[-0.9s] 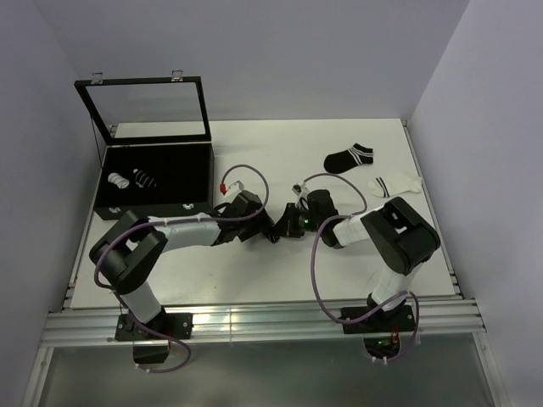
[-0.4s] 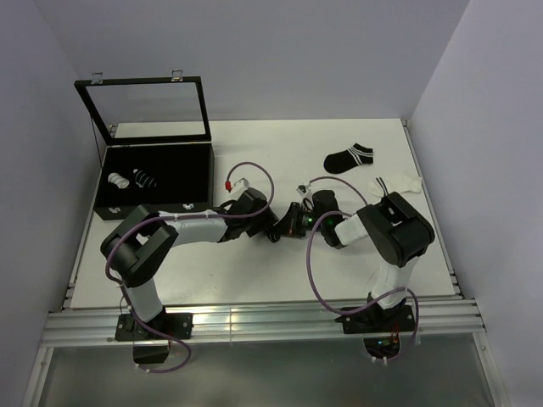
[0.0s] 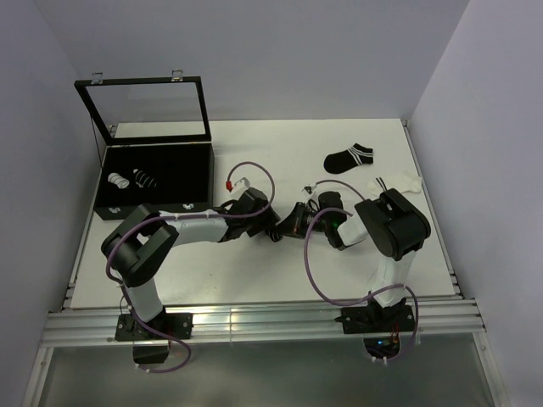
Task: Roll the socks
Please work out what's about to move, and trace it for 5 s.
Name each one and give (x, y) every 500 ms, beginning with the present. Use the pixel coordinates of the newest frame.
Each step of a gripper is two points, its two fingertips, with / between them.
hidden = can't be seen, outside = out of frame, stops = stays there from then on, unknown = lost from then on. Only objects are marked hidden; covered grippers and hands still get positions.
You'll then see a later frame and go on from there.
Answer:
black rolled sock with thin stripes: (274, 232) (276, 230) (275, 231) (242, 193) (171, 161) (124, 170) (112, 190) (114, 194) (113, 195) stops
robot's left gripper: (264, 227)/(279, 218) (273, 223)/(277, 221) (272, 223)/(275, 222) (240, 190)/(242, 188) (165, 154)/(167, 152) (113, 162)/(115, 159) (101, 187)/(102, 184) (104, 192)/(105, 189) (107, 198)/(109, 195) (112, 202)/(114, 199) (110, 203)/(117, 193)
robot's right gripper: (274, 230)/(275, 230) (277, 229)/(277, 229) (288, 219)/(296, 220) (312, 201)/(330, 201) (324, 199)/(351, 198) (321, 194)/(349, 194) stops

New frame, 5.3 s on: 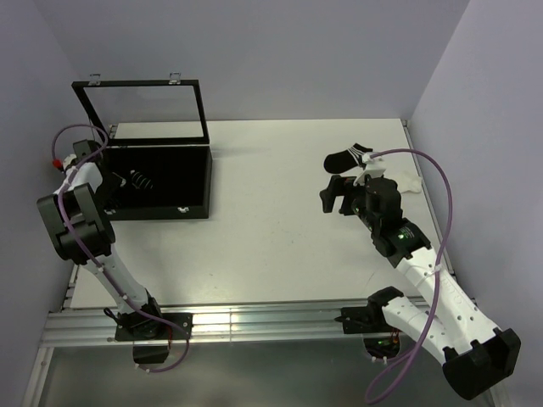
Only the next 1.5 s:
robot's left gripper: (103, 205)/(114, 191) (94, 200)/(105, 184) (62, 159)/(79, 132) (35, 177)/(65, 144)
robot's right gripper: (322, 192)/(350, 190) (324, 191)/(352, 189) (344, 181)/(374, 183) (399, 187)/(434, 196)

